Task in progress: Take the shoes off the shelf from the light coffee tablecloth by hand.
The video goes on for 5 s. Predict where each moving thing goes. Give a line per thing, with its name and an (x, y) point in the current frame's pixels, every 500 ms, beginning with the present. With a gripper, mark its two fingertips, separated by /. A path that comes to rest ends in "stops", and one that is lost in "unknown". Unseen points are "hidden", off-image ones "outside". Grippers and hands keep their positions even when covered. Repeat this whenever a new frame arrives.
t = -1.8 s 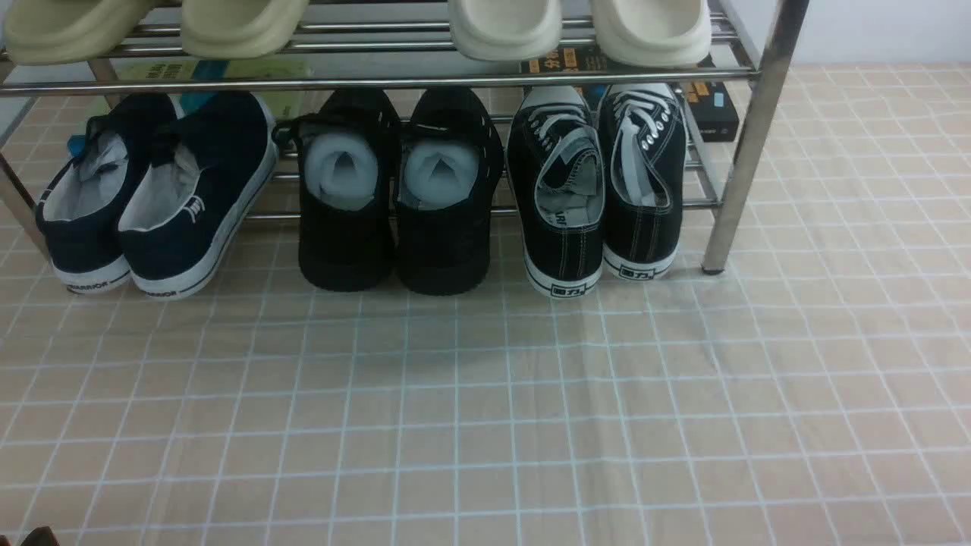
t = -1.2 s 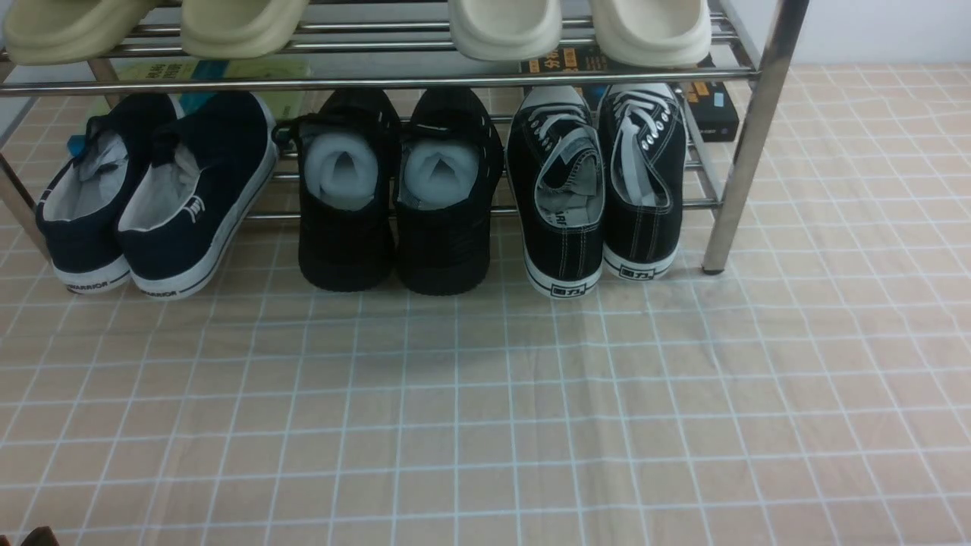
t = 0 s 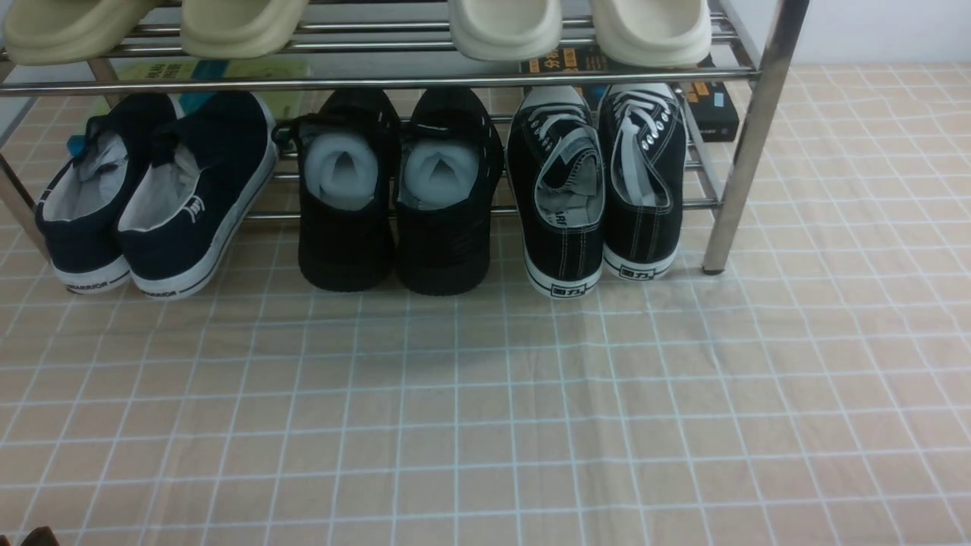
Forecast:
black canvas sneaker with white laces: (557, 190) (557, 190) (557, 190) (557, 190) (557, 190) (560, 190) (587, 176) (621, 162) (672, 294) (645, 313) (618, 331)
robot's right gripper: outside outside (834, 359)/(835, 359) (621, 228)/(624, 227) (524, 197)/(555, 186) (530, 211)/(534, 209) (576, 172)/(578, 171) (599, 141)/(600, 141) (651, 271)/(654, 270) (619, 456)/(622, 454) (595, 373)/(598, 372)

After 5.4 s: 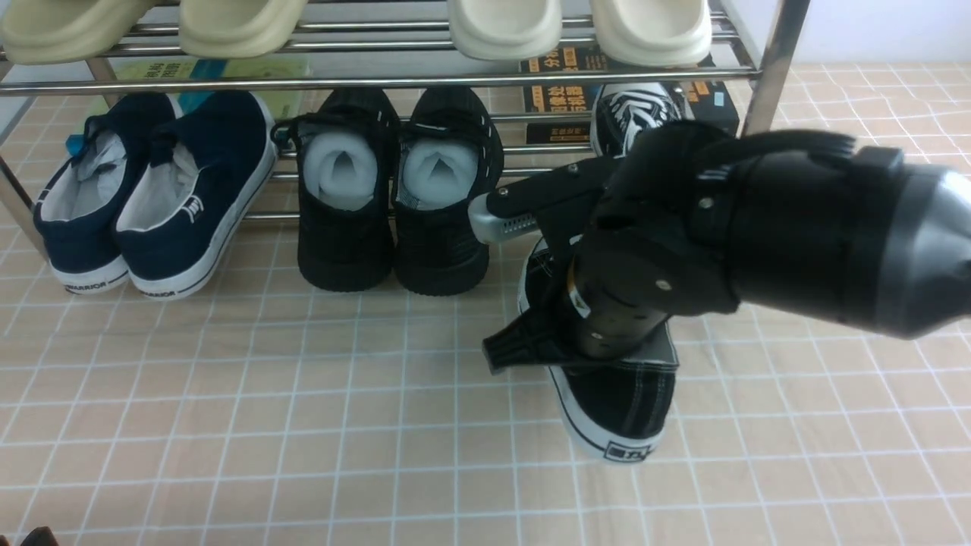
black canvas sneaker with white laces: (596, 346) (580, 363) (565, 380) stops
black canvas sneaker with white laces: (646, 181) (646, 181) (646, 181) (646, 181) (654, 183) (726, 194) (747, 250) (707, 334) (719, 372) (743, 399) (732, 340)
robot's right gripper: (567, 348)/(571, 347) (525, 348)/(546, 343) (584, 242)/(588, 241) (621, 176)/(650, 173) (619, 201)/(637, 197) (717, 214)/(719, 214) (799, 328)/(801, 327) (688, 352)/(691, 352) (652, 344)/(656, 343) (723, 402)/(728, 400) (695, 302)/(700, 300)

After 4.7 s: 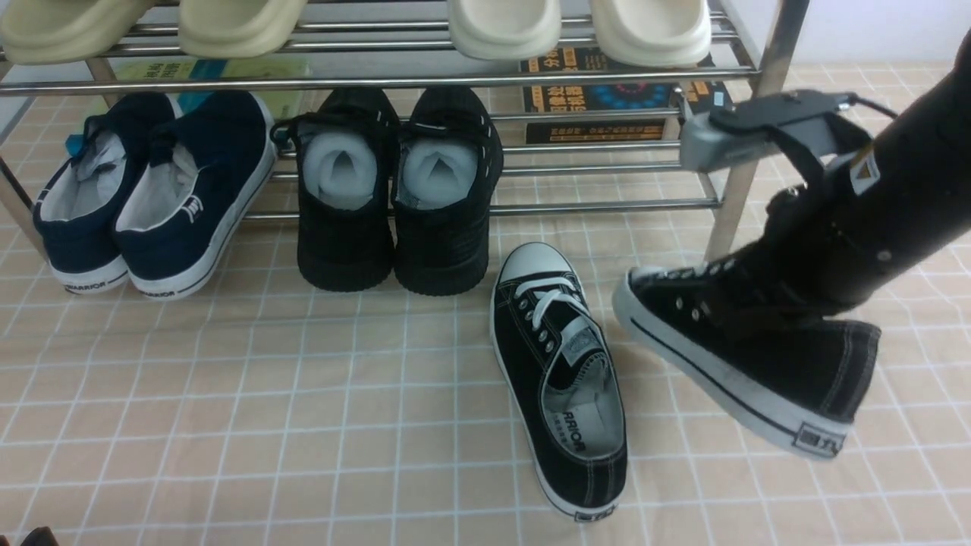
black canvas sneaker with white laces: (748, 358) (721, 329) (696, 333) (680, 367) stops
robot's right gripper: (725, 330)/(730, 328) (681, 299)/(686, 297) (684, 294)/(688, 291) (662, 348)/(697, 331) (803, 234)/(803, 234) outside outside outside outside outside outside

